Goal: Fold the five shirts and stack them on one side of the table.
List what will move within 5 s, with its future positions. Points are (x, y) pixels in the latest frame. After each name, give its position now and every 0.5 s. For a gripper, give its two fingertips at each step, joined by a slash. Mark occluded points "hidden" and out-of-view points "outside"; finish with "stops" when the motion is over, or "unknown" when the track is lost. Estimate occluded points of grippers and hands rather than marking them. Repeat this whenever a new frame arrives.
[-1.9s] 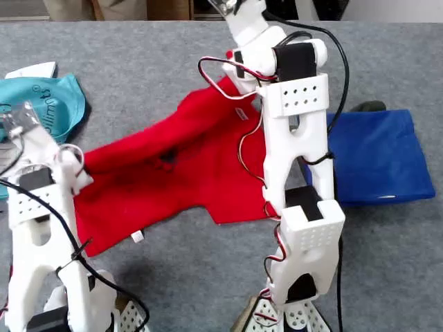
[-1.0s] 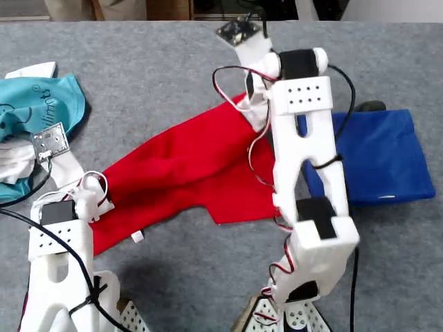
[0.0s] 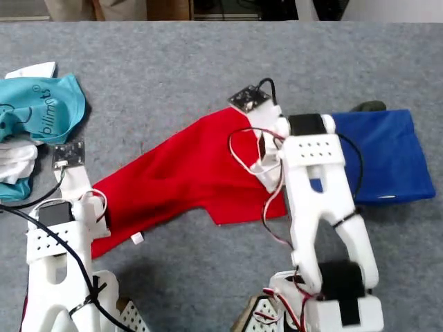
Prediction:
left gripper: (103, 233)/(98, 235) (99, 231)/(85, 235) (96, 207)/(77, 223) (92, 184)/(69, 211) (96, 187)/(71, 208) (82, 190)/(66, 206) (90, 192)/(78, 201) (81, 184)/(68, 194) (78, 180)/(64, 192) (87, 189)/(71, 200) (98, 199)/(79, 210)
right gripper: (270, 184)/(276, 181) (269, 180)/(282, 172) (254, 165)/(269, 157) (240, 151)/(256, 143) (230, 140)/(246, 132) (227, 134)/(240, 127) (226, 133)/(238, 127) (226, 123)/(239, 116) (229, 137)/(243, 130) (228, 155)/(242, 148) (224, 168)/(239, 162)

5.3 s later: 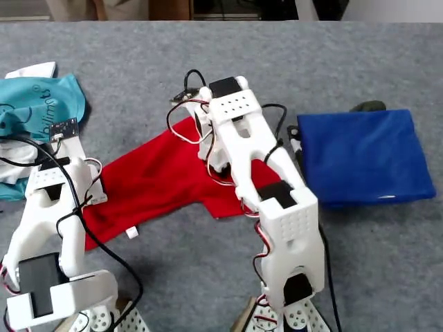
left gripper: (105, 205)/(84, 215) (105, 217)/(84, 225) (105, 230)/(82, 235) (104, 234)/(79, 237) (103, 222)/(77, 231) (99, 214)/(74, 228) (98, 210)/(73, 227) (99, 212)/(74, 228) (101, 213)/(77, 228) (105, 211)/(82, 224) (101, 211)/(86, 221)
right gripper: (222, 176)/(237, 169) (222, 176)/(237, 169) (225, 175)/(240, 168) (230, 163)/(246, 156) (242, 152)/(257, 146) (268, 168)/(283, 164) (284, 180)/(299, 177) (283, 184)/(299, 182) (283, 189)/(298, 186) stops

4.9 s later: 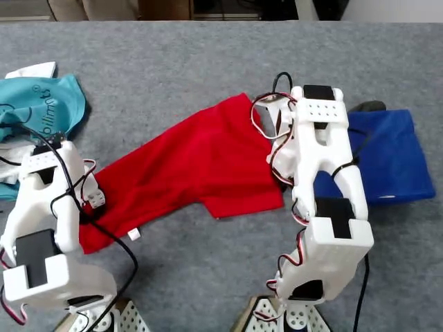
left gripper: (102, 212)/(85, 223) (97, 207)/(88, 213) (100, 202)/(88, 213) (103, 205)/(85, 217) (97, 204)/(79, 217) (96, 205)/(80, 218) (95, 208)/(82, 217) (91, 210)/(84, 215) stops
right gripper: (283, 190)/(298, 187) (283, 190)/(298, 187) (283, 190)/(298, 187) (283, 190)/(298, 187) (283, 190)/(298, 187) (283, 190)/(298, 187) (283, 190)/(298, 187) (283, 190)/(298, 187) (279, 183)/(296, 180) (270, 170)/(290, 165) (265, 169)/(286, 164)

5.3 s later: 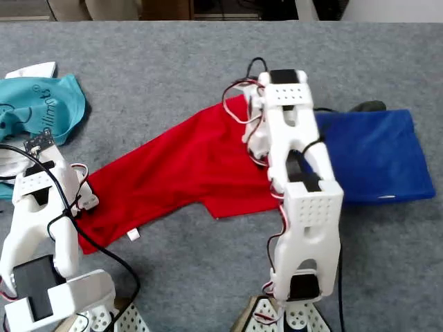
left gripper: (89, 210)/(84, 214) (89, 210)/(84, 214) (89, 210)/(84, 214) (89, 210)/(84, 214) (89, 210)/(84, 214) (89, 210)/(84, 214) (89, 210)/(84, 214) (89, 210)/(84, 214) (90, 201)/(84, 206) (91, 198)/(80, 209) (92, 195)/(76, 211)
right gripper: (262, 168)/(284, 164) (261, 169)/(284, 165) (264, 169)/(286, 165) (263, 172)/(282, 168) (263, 175)/(279, 171) (262, 177)/(275, 173) (262, 175)/(272, 172) (262, 174)/(269, 171) (264, 158)/(271, 156) stops

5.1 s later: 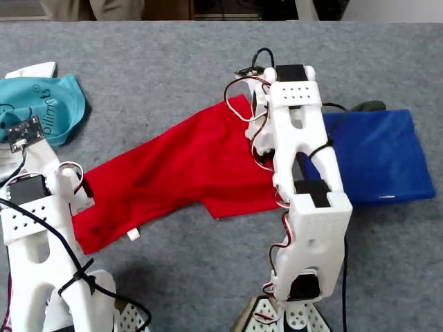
red t-shirt: (185, 170) (184, 170) (184, 170) (184, 170) (184, 170) (184, 170) (184, 169) (187, 157) (193, 138) (198, 118) (209, 130)
left gripper: (92, 194)/(75, 212) (85, 196)/(69, 214) (89, 206)/(71, 218) (90, 204)/(72, 217) (95, 206)/(75, 218) (89, 200)/(75, 209) (84, 194)/(76, 199) (65, 176)/(60, 181) (37, 151)/(33, 156) (8, 125)/(5, 131) (0, 140)/(0, 146)
right gripper: (264, 160)/(271, 158) (264, 160)/(271, 158) (264, 160)/(271, 158) (264, 160)/(271, 158) (264, 160)/(271, 158) (268, 149)/(274, 146) (271, 137)/(277, 135) (290, 104)/(298, 102) (321, 57)/(330, 56) (351, 9)/(363, 9) (425, 12)/(436, 13)

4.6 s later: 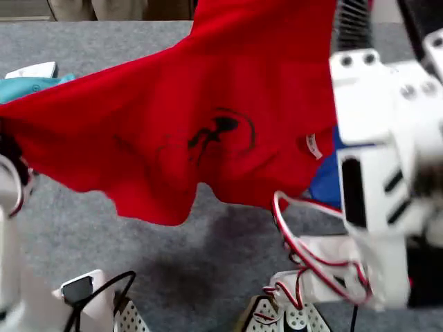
red t-shirt: (199, 114) (214, 143) (214, 169) (188, 147) (180, 142) (183, 156) (189, 180) (194, 188) stops
left gripper: (3, 120)/(0, 126) (0, 147)/(0, 153) (0, 152)/(0, 158) (19, 114)/(18, 119) (57, 89)/(53, 94) (65, 117)/(61, 121) (83, 175)/(78, 178) (96, 217)/(88, 221) (96, 228)/(82, 234) (113, 228)/(87, 237) (107, 206)/(83, 215)
right gripper: (357, 0)/(370, 0) (430, 25)/(438, 26) (393, 37)/(398, 39) (288, 2)/(299, 1) (228, 8)/(235, 5) (231, 48)/(238, 45) (251, 131)/(258, 127) (267, 186)/(274, 182) (272, 208)/(279, 204) (273, 230)/(293, 215) (268, 200)/(288, 187)

